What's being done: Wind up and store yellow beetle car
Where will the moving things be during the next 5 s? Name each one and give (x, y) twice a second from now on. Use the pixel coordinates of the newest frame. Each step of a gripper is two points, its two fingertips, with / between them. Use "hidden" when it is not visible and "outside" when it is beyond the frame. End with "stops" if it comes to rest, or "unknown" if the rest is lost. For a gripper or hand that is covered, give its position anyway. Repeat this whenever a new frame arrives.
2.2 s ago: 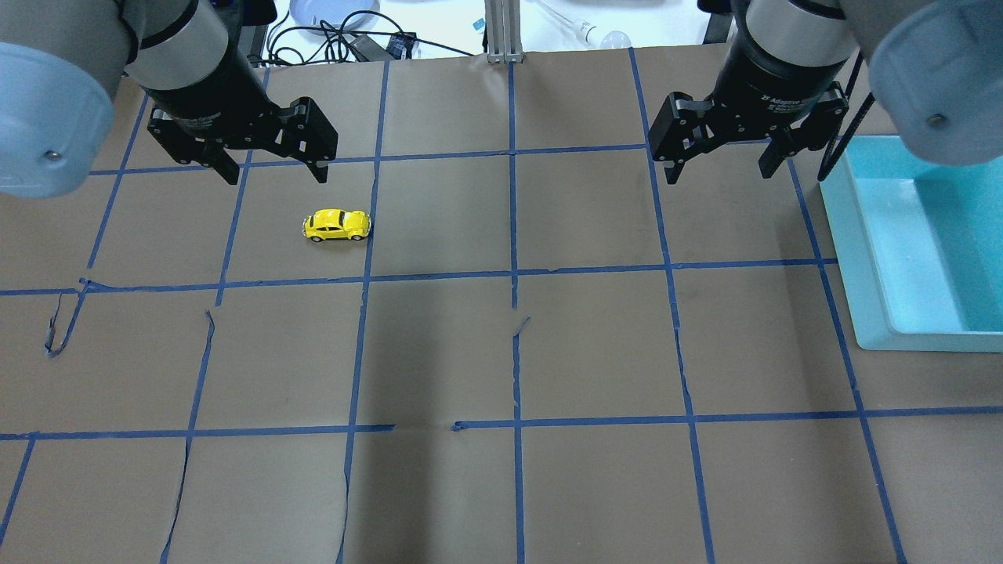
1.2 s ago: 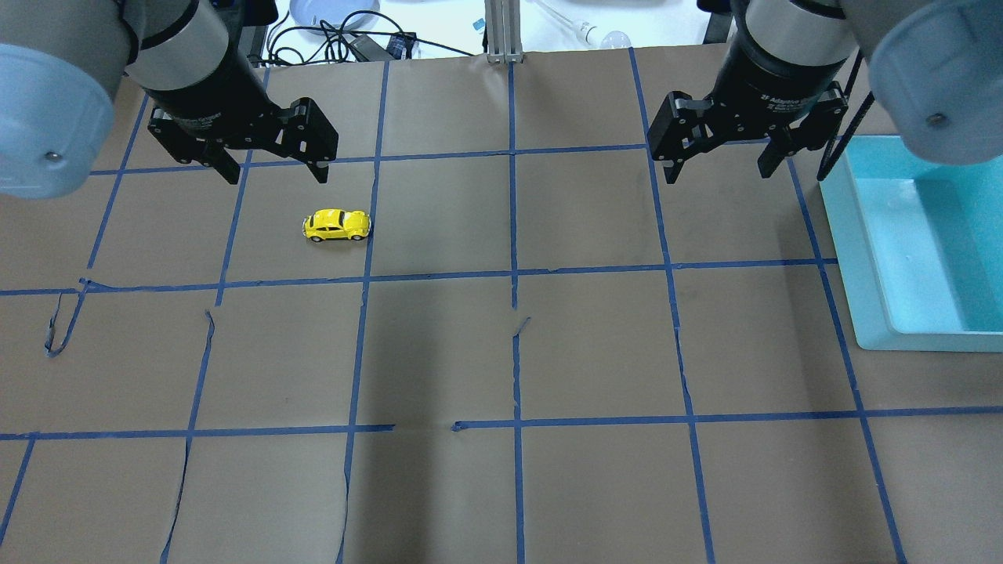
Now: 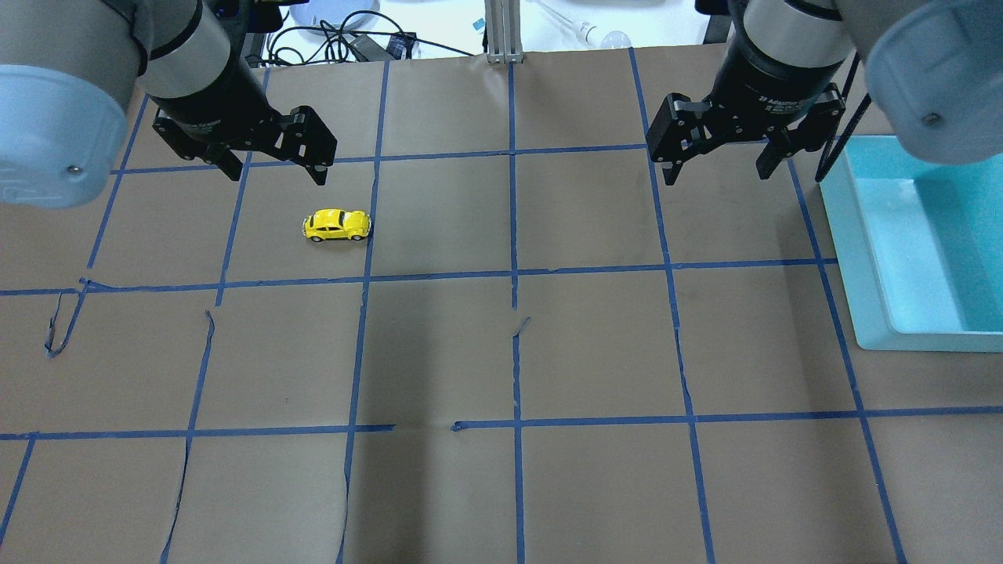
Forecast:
robot's left gripper: (243, 175)/(320, 177) (243, 173)/(321, 176) (244, 169)/(320, 174) (241, 165)/(318, 170) (255, 160)/(324, 177) (296, 156)/(338, 196) (314, 161)/(324, 208) (323, 185)/(325, 229) (326, 203)/(328, 245) (331, 209)/(333, 249) (337, 214)/(336, 243)

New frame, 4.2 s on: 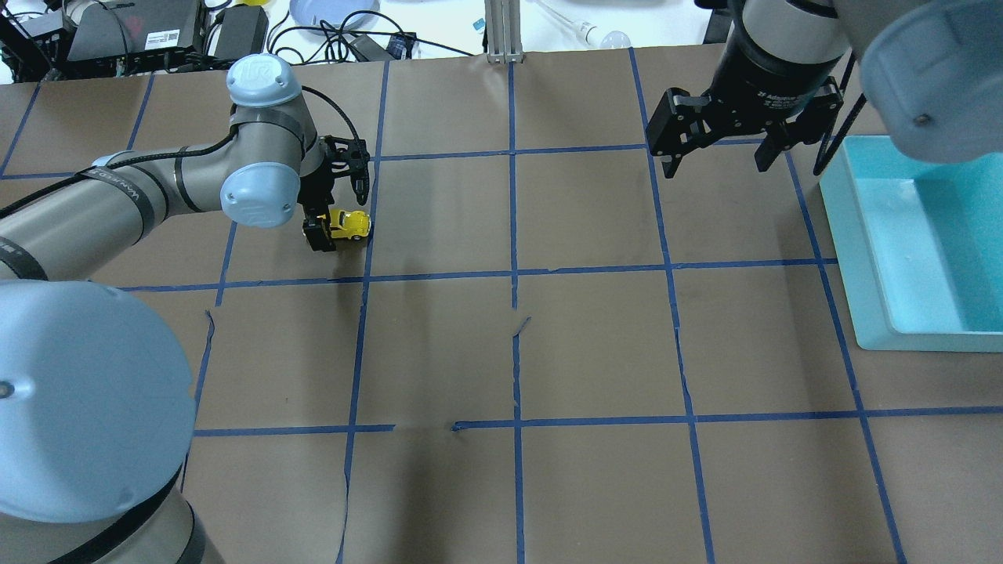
yellow beetle toy car: (337, 226) (337, 226) (332, 225) (327, 225) (322, 224) (291, 224) (260, 226) (240, 230) (360, 231) (579, 234) (721, 235)
robot's left gripper: (329, 206)/(331, 248) (335, 212)/(335, 248) (338, 211)/(335, 240) (336, 215)/(334, 236) (324, 214)/(322, 235) (302, 215)/(299, 236) (259, 217)/(255, 239) (239, 214)/(232, 246) (239, 203)/(232, 242) (270, 186)/(267, 227) (304, 172)/(311, 215)

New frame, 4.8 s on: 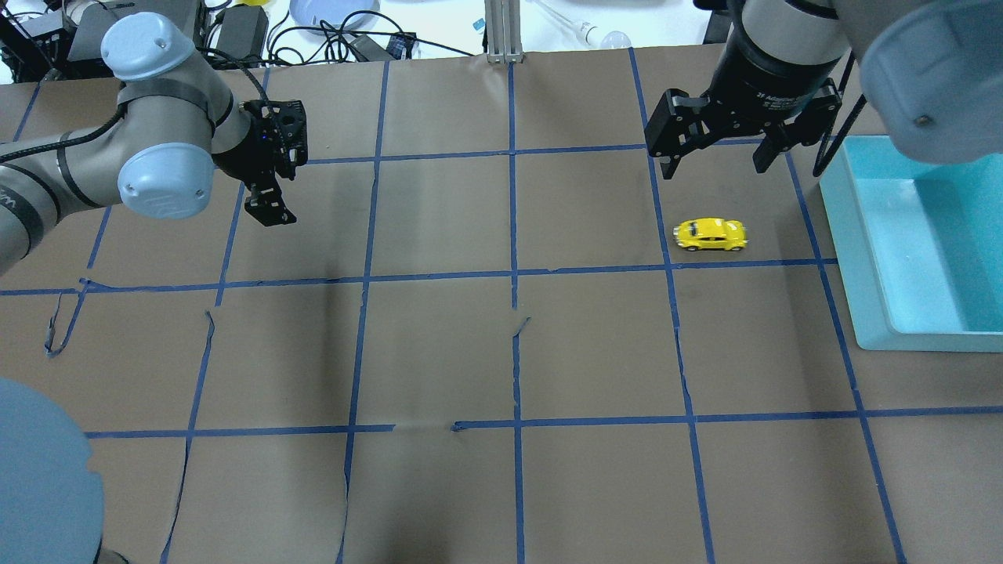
yellow beetle toy car: (710, 235) (734, 234) (758, 234) (782, 233) (782, 233) (782, 233) (782, 233) (782, 233) (782, 234) (786, 221) (816, 182)
robot's left gripper: (290, 179)/(292, 221) (311, 170)/(332, 211) (292, 165)/(345, 193) (229, 163)/(302, 175) (208, 161)/(286, 156) (230, 180)/(308, 172) stops
robot's right gripper: (668, 171)/(754, 166) (668, 171)/(753, 166) (673, 171)/(755, 161) (699, 179)/(767, 152) (753, 204)/(790, 160) (783, 222)/(792, 173) (792, 234)/(789, 187) (791, 252)/(786, 207) (787, 244)/(784, 217) (779, 218)/(777, 195) (816, 189)/(814, 165)

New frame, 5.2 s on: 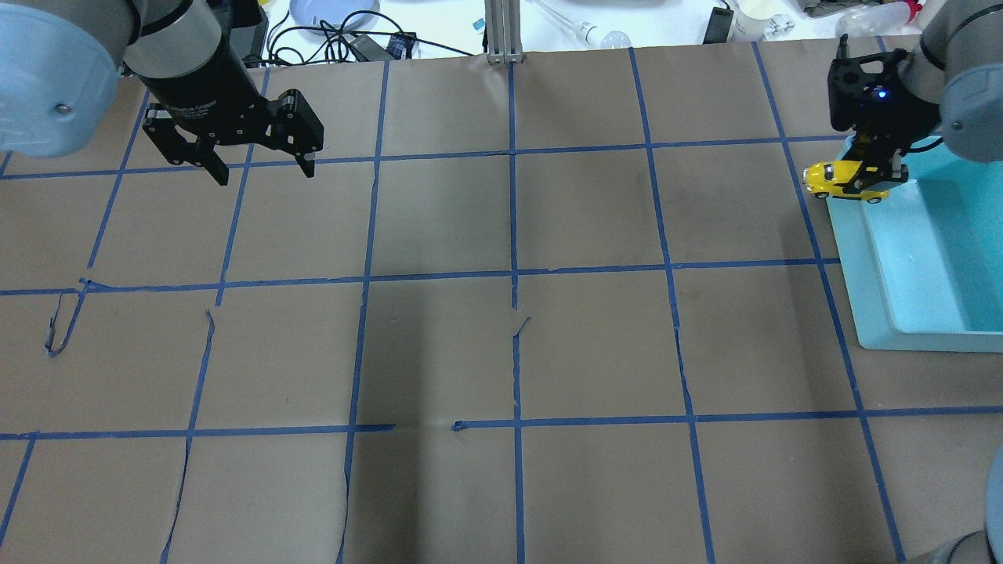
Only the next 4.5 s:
yellow beetle toy car: (846, 180) (915, 218) (920, 238) (918, 256) (915, 268) stops
robot's right gripper: (849, 190)/(848, 165) (925, 224)/(924, 200) (930, 263)/(928, 240) (927, 273)/(924, 250) (925, 277)/(925, 244) (958, 242)/(954, 189) (957, 207)/(959, 147) (847, 199)/(882, 143) (724, 198)/(791, 163) (682, 150)/(767, 143)

